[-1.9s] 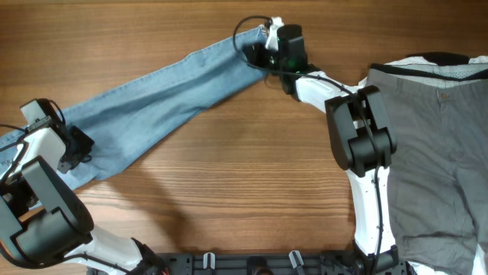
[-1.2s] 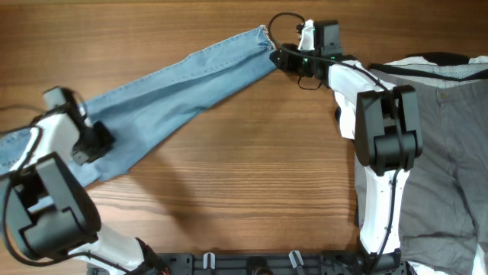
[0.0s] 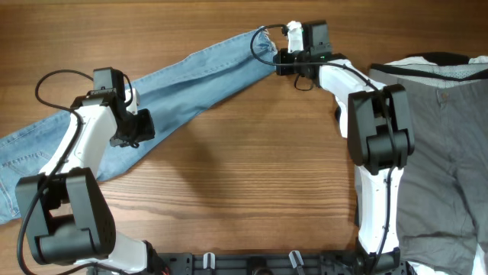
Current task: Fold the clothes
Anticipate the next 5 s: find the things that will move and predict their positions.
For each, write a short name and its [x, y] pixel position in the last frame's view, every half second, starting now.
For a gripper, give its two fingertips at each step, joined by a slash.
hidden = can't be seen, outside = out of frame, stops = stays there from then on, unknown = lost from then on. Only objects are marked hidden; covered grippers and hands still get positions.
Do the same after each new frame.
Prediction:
blue denim jeans: [114, 131] [127, 138] [139, 145] [139, 145] [139, 145] [139, 145] [139, 144] [138, 143] [141, 143] [142, 145] [146, 146]
robot's left gripper: [139, 137]/[152, 133] [133, 139]/[147, 135] [137, 143]/[147, 140] [170, 130]/[175, 129] [191, 125]/[191, 125] [187, 134]/[189, 134] [200, 130]/[200, 130] [200, 126]/[200, 126] [152, 112]/[165, 108] [138, 132]/[151, 127] [143, 174]/[151, 170]
robot's right gripper: [275, 61]/[275, 61] [326, 87]/[345, 89] [308, 119]/[308, 119] [298, 73]/[298, 73] [279, 123]/[280, 123] [307, 79]/[312, 79] [300, 100]/[300, 100] [295, 85]/[296, 85] [297, 96]/[297, 96] [281, 132]/[282, 132] [297, 133]/[297, 133]

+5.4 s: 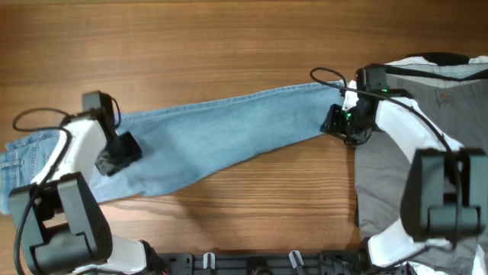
blue denim jeans: [152, 148] [152, 148] [137, 154] [155, 149] [172, 143] [216, 129] [222, 128] [202, 134] stops
robot's left gripper: [121, 169]/[135, 161] [121, 168]/[121, 168] [69, 185]/[70, 182] [82, 150]/[90, 133] [90, 127]/[106, 112] [96, 136]/[111, 120] [63, 110]/[86, 94] [56, 111]/[80, 94] [57, 115]/[81, 97] [85, 128]/[108, 112] [148, 167]/[165, 150]
robot's right gripper: [322, 128]/[332, 132] [326, 111]/[348, 116] [323, 110]/[347, 113] [301, 118]/[316, 119] [307, 113]/[307, 113] [413, 29]/[413, 29] [264, 64]/[264, 64] [152, 112]/[153, 111] [130, 141]/[145, 134] [227, 124]/[247, 121] [252, 97]/[275, 96]

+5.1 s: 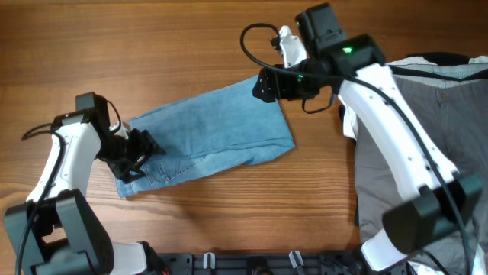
blue denim jeans: [204, 137] [204, 137] [208, 132] [208, 131] [210, 132] [212, 132] [214, 132] stops
robot's left gripper: [146, 173]/[164, 153] [145, 171]/[156, 155] [151, 150]/[154, 145] [153, 147]/[153, 147] [146, 165]/[152, 159] [150, 140]/[150, 140] [156, 146]/[162, 143] [114, 135]/[145, 116] [120, 168]/[146, 146] [131, 156]/[155, 143] [130, 164]/[154, 151]
robot's right gripper: [255, 93]/[280, 91] [261, 89]/[288, 85] [262, 89]/[290, 86] [270, 86]/[298, 83] [273, 86]/[302, 83] [281, 100]/[288, 99] [282, 150]/[283, 150] [315, 124]/[332, 127] [280, 135]/[293, 135] stops

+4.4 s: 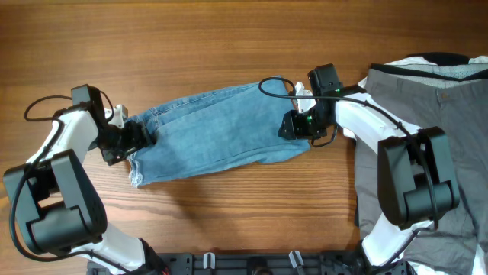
blue denim jeans: [216, 131] [216, 131] [220, 132] [221, 125] [215, 128] [201, 136] [200, 136] [199, 136] [196, 134] [216, 133] [235, 137]
robot's left gripper: [132, 155]/[155, 143] [127, 165]/[150, 150] [146, 170]/[147, 170] [162, 114]/[163, 113] [152, 120]/[154, 120] [99, 135]/[138, 119] [100, 166]/[126, 144] [132, 154]/[133, 154] [121, 118]/[122, 117] [185, 104]/[187, 103] [221, 104]/[226, 103]
robot's right gripper: [279, 135]/[292, 135] [279, 135]/[292, 135] [278, 136]/[290, 136] [277, 145]/[291, 144] [234, 122]/[235, 122] [222, 126]/[222, 125] [209, 144]/[209, 144] [210, 144]/[211, 144] [216, 151]/[217, 151] [257, 117]/[259, 117] [284, 122]/[286, 122]

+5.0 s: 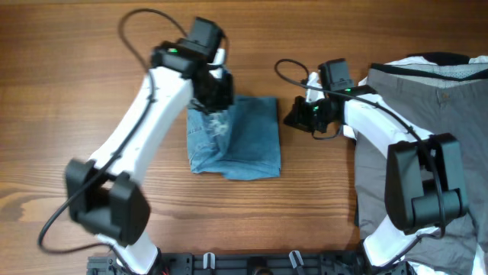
blue denim jeans: [235, 137] [236, 132] [237, 131] [237, 131] [226, 120] [224, 118] [224, 119] [230, 118] [180, 103] [116, 84] [102, 80]
robot's left gripper: [221, 104]/[226, 103] [222, 124]/[259, 122] [187, 96]/[187, 96] [220, 146]/[224, 145] [192, 94]/[200, 88] [182, 135]/[196, 127] [197, 159]/[217, 135] [218, 136]/[220, 135] [105, 82]/[107, 79] [82, 119]/[93, 93] [80, 111]/[110, 93]
robot's right gripper: [284, 122]/[286, 122] [294, 124]/[298, 125] [252, 114]/[253, 114] [269, 164]/[270, 164] [275, 108]/[278, 108] [243, 120]/[245, 119] [243, 133]/[244, 134] [247, 133]/[248, 134] [261, 103]/[264, 104] [266, 108]/[269, 108] [309, 95]/[316, 94]

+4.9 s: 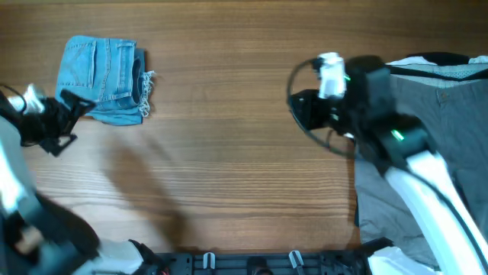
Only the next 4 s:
robot's left gripper: [78, 133]/[96, 104] [84, 141]/[135, 140] [80, 146]/[133, 145] [80, 146]/[133, 146] [80, 146]/[133, 146] [82, 146]/[134, 146] [122, 128]/[172, 145] [141, 137]/[183, 151] [145, 141]/[185, 155]
robot's right gripper: [291, 99]/[295, 98] [333, 146]/[376, 129] [337, 152]/[383, 137] [324, 155]/[365, 137] [309, 160]/[346, 139] stops

